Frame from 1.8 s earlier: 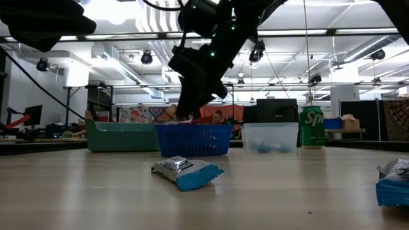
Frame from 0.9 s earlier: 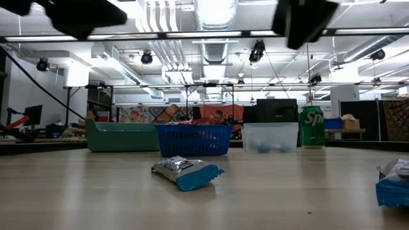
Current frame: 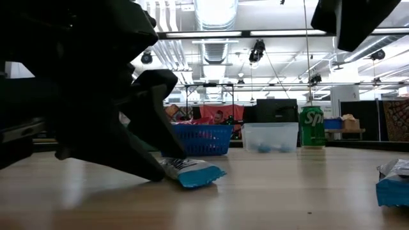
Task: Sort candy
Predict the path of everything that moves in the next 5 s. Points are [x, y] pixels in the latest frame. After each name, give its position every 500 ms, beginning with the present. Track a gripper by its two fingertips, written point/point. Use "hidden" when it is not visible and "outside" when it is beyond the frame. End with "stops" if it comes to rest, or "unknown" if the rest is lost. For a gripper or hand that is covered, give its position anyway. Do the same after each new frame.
silver and blue Hershey's candy bar: [190, 171] [195, 159] [201, 40] [213, 13] [221, 2] [243, 41] [260, 91] [265, 131] [267, 146] stops
silver and blue Hershey's candy bar: [399, 182] [399, 182] [399, 182] [399, 182] [399, 182] [399, 182] [399, 182] [399, 182] [399, 182] [399, 183] [375, 167]
robot's left gripper: [181, 161]/[163, 179] [177, 165]/[177, 166] [188, 54]/[188, 54] outside outside [192, 41]/[183, 23] [165, 40]/[156, 25] [164, 48]/[156, 34] [142, 40]/[132, 24] [146, 5]/outside outside
robot's right gripper: [379, 5]/[350, 46] [328, 6]/[307, 41] outside/[265, 17] outside outside [247, 29]/[247, 29] [262, 91]/[263, 91] [256, 101]/[263, 101] [304, 62]/[292, 73] outside/[366, 134] outside/[378, 179]

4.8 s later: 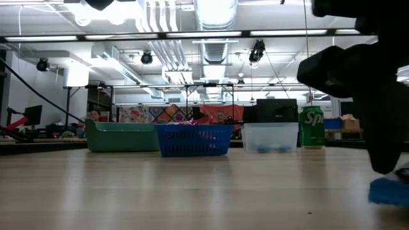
silver and blue Hershey's candy bar: [399, 185] [339, 141] [278, 97] [248, 87] [261, 121] [270, 141] [272, 145] stops
robot's left gripper: outside outside [135, 2]/outside [133, 20]/[129, 10] [127, 34]/[124, 27] [128, 36]/[125, 31] [104, 58]/[103, 58] [116, 67]/[116, 67] [112, 80]/[112, 80] [112, 92]/[112, 92] [112, 95]/[112, 95]
robot's right gripper: outside/[389, 174] [407, 197]/[385, 191] [367, 154]/[366, 154] [239, 81]/[239, 81] [267, 118]/[267, 118] [267, 121]/[268, 121] [249, 96]/[249, 98] [283, 85]/[281, 86] [313, 81]/[311, 82] [316, 75]/[314, 79] [326, 59]/[322, 62]

